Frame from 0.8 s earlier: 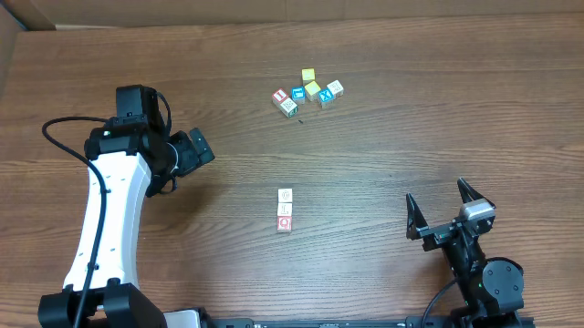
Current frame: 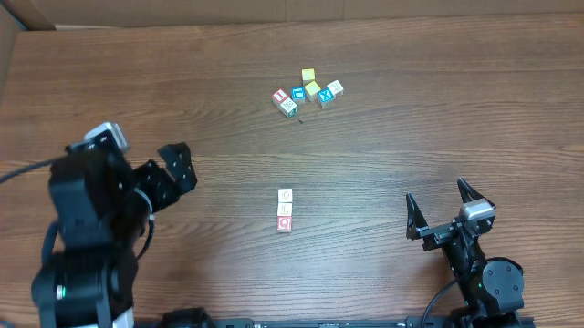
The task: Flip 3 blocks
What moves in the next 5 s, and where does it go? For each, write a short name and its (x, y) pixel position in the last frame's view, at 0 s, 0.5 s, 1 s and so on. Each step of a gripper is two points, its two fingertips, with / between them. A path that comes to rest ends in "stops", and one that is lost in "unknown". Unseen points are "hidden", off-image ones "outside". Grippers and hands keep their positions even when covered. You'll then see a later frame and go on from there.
robot's left gripper: (134, 176)/(181, 150) (147, 219)/(193, 193) (154, 187)/(197, 176) (135, 178)/(193, 186) (161, 179)/(211, 182) (172, 194)/(216, 191) stops

